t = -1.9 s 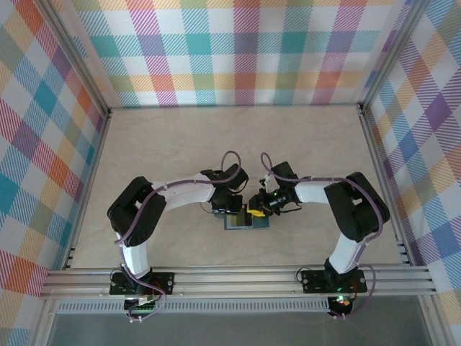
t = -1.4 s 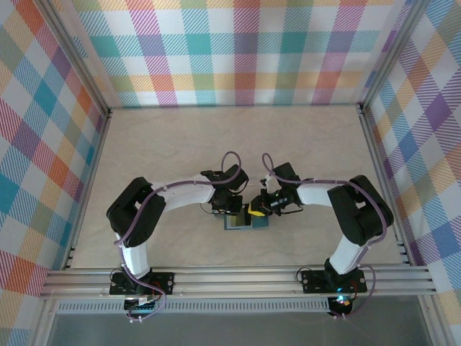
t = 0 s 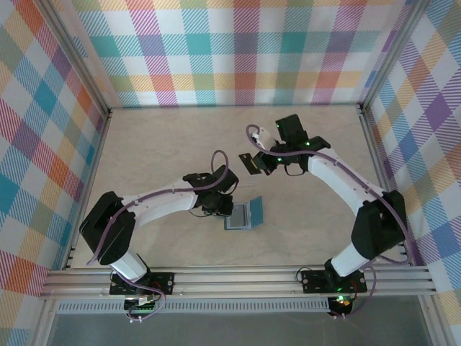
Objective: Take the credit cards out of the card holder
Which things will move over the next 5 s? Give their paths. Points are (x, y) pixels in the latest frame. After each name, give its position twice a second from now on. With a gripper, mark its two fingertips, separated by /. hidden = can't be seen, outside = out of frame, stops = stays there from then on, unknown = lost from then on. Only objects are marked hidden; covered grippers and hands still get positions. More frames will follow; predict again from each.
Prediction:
black card with gold lettering: (250, 164) (249, 167) (248, 170) (246, 176) (244, 178) stops
robot's left gripper: (223, 210)/(227, 211) (205, 214)/(209, 214) (201, 214)/(205, 213) (200, 214)/(205, 214) (200, 213)/(205, 213) (200, 213)/(205, 213) (200, 213)/(205, 213) (202, 213)/(206, 213) (220, 209)/(220, 209) (221, 215)/(221, 215) (221, 215)/(221, 215)
robot's right gripper: (254, 161)/(254, 160) (250, 154)/(250, 154) (249, 166)/(249, 166) (246, 175)/(246, 174) (243, 174)/(243, 168) (241, 169)/(241, 162) (242, 171)/(242, 163) (240, 170)/(241, 161) (242, 173)/(250, 170) (237, 195)/(243, 196) (228, 208)/(231, 209)

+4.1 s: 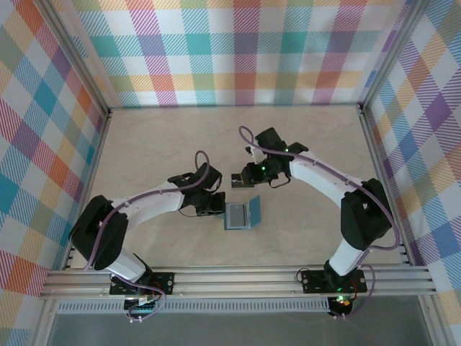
robot's left gripper: (222, 210)/(222, 210) (221, 215)/(221, 215) (221, 215)/(221, 215) (221, 215)/(221, 215) (221, 215)/(221, 215) (221, 216)/(221, 216) (221, 216)/(221, 216) (221, 216)/(221, 216) (221, 215)/(221, 215) (224, 211)/(224, 211) (231, 207)/(231, 207)
robot's right gripper: (244, 180)/(251, 179) (234, 197)/(240, 198) (227, 210)/(230, 211) (229, 216)/(232, 217) (234, 214)/(243, 214) (245, 212)/(257, 211) (250, 212)/(254, 211) (254, 211)/(261, 210) (257, 211)/(269, 209) (256, 208)/(269, 205) (244, 205)/(250, 205)

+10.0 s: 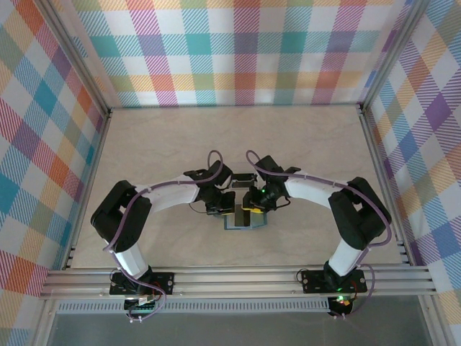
dark card with black stripe: (242, 215) (243, 215) (243, 215) (252, 212) (254, 196) (256, 180) (251, 169) (243, 175) stops
robot's left gripper: (232, 212)/(232, 212) (237, 214)/(237, 214) (237, 214)/(237, 214) (235, 214)/(235, 214) (233, 214)/(233, 214) (220, 208)/(221, 208) (210, 209)/(212, 209) (205, 210)/(206, 210) stops
robot's right gripper: (245, 208)/(251, 209) (248, 211)/(253, 213) (247, 212)/(249, 213) (257, 208)/(258, 208) (263, 203)/(263, 203) (258, 177)/(258, 177) (251, 168)/(251, 167) (243, 170)/(243, 170) (242, 176)/(242, 176) (240, 176)/(240, 175) (242, 174)/(241, 167)

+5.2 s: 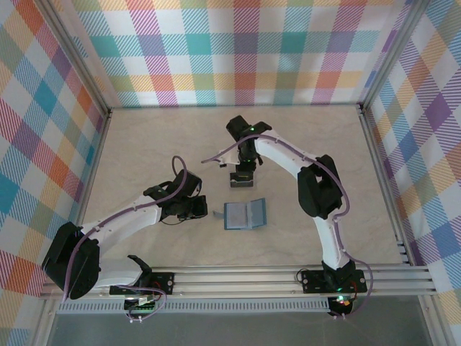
robot's left gripper: (203, 211)/(204, 211) (204, 213)/(205, 212) (207, 210)/(208, 210) (207, 210)/(208, 210) (214, 205)/(215, 205) (223, 209)/(223, 209) (221, 216)/(221, 216) stops
robot's right gripper: (242, 173)/(242, 165) (242, 174)/(241, 165) (239, 167)/(239, 158) (238, 170)/(238, 161) (237, 165)/(241, 155) (240, 189)/(245, 188) (234, 203)/(237, 204) (227, 214)/(231, 216) (231, 215)/(239, 216) (238, 214)/(251, 213) (248, 214)/(262, 212)

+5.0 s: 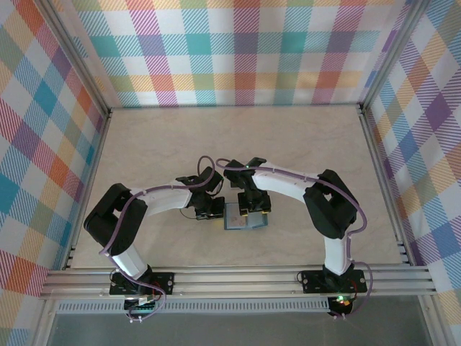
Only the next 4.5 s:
robot's left gripper: (220, 216)/(221, 216) (222, 216)/(222, 216) (229, 211)/(229, 211) (232, 214)/(232, 214) (232, 214)/(232, 214) (232, 214)/(232, 214) (234, 211)/(234, 211) (235, 215)/(235, 215) stops
robot's right gripper: (248, 214)/(262, 212) (255, 213)/(269, 211) (248, 209)/(258, 209) (238, 211)/(242, 212) (238, 213)/(244, 215) (241, 212)/(248, 214) (241, 211)/(250, 212) (245, 212)/(252, 214) (244, 213)/(249, 215) (242, 210)/(244, 211)

